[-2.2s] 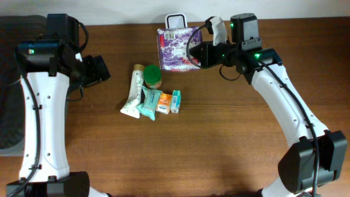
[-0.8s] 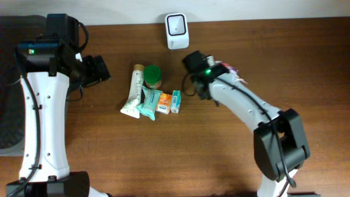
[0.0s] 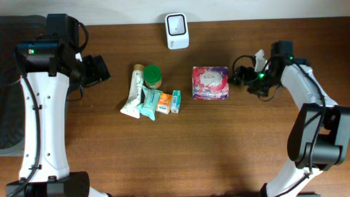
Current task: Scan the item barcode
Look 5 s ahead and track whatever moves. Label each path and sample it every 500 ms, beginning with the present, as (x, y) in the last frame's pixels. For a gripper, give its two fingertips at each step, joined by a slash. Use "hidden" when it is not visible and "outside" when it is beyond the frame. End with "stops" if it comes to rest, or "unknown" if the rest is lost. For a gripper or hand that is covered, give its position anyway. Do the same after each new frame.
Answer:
purple and red packet: (210, 83) (210, 83) (204, 74) (191, 55) (177, 35) (210, 20) (291, 53) (343, 81) stops
robot's right gripper: (228, 81)/(245, 89) (217, 85)/(228, 93) (211, 70)/(211, 70) (194, 22)/(194, 22) (178, 36)/(178, 36) (202, 27)/(203, 28) (348, 67)/(348, 70) outside (260, 45)/(279, 57) (171, 89)/(194, 86) (171, 99)/(183, 99)

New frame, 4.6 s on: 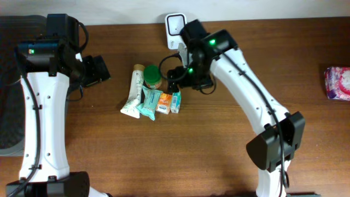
small teal tissue pack: (176, 102) (176, 102) (176, 102) (176, 102) (182, 102) (195, 98) (195, 98) (195, 98) (195, 98) (193, 102) (191, 103)
robot's right gripper: (170, 91)/(192, 88) (172, 100)/(183, 99) (180, 105)/(191, 105) (182, 97)/(193, 98) (175, 103)/(185, 103) (200, 91)/(213, 90) (192, 90)/(203, 87) (184, 101)/(193, 94) (192, 100)/(203, 93) (188, 109)/(199, 103) (179, 107)/(192, 102)

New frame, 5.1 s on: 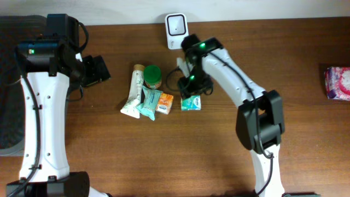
small teal tissue pack: (191, 103) (191, 103) (192, 105) (192, 109) (192, 109) (192, 109) (192, 109) (192, 109) (192, 100) (194, 80) (193, 64)
robot's right gripper: (184, 96)/(197, 91) (190, 89)/(197, 82) (194, 112)/(200, 110) (195, 109)/(211, 108) (196, 99)/(215, 97) (200, 102)/(223, 96) (190, 103)/(205, 97) (190, 110)/(197, 108) (190, 110)/(190, 110) (195, 81)/(195, 81) (195, 51)/(195, 51)

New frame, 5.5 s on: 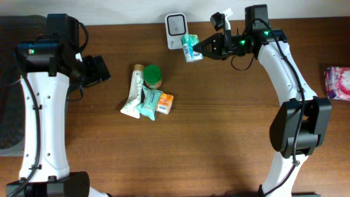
small teal tissue pack: (192, 48) (192, 48) (192, 48) (192, 48) (190, 49) (195, 43) (190, 44) hidden hidden hidden (298, 67)
robot's right gripper: (195, 49)/(195, 49) (195, 49)/(195, 49) (195, 49)/(195, 49) (195, 49)/(195, 49) (192, 50)/(192, 50) (198, 44)/(198, 44) (191, 47)/(191, 47) (193, 15)/(193, 15) (183, 19)/(183, 19) (212, 13)/(213, 13) (309, 71)/(330, 78)

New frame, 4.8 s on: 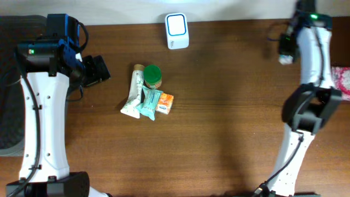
small teal tissue pack: (286, 56) (315, 82) stops
small orange tissue pack: (165, 103) (165, 103) (165, 103) (165, 103) (165, 103) (165, 103) (176, 105) (188, 106) (195, 107) stops
robot's right gripper: (293, 56)/(294, 56) (299, 57)/(323, 67) (197, 76)/(219, 77) (165, 97)/(187, 97) (165, 96)/(187, 97) (165, 95)/(187, 96) (166, 96)/(177, 98) (169, 107)/(172, 108) (203, 96)/(215, 95) (179, 103)/(191, 101) (190, 107)/(190, 107)

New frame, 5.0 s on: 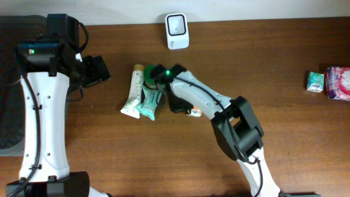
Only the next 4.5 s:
small orange tissue pack: (194, 107) (182, 105) (174, 103) (174, 103) (178, 108) (182, 108) (188, 107) (195, 106) (189, 89) (195, 66)
robot's right gripper: (190, 107)/(190, 107) (188, 101)/(188, 101) (180, 97)/(191, 95) (162, 103)/(173, 100) (176, 108)/(176, 108) (182, 104)/(182, 104) (212, 106)/(216, 108) (196, 102)/(206, 102) (192, 105)/(192, 105) (204, 63)/(204, 63)

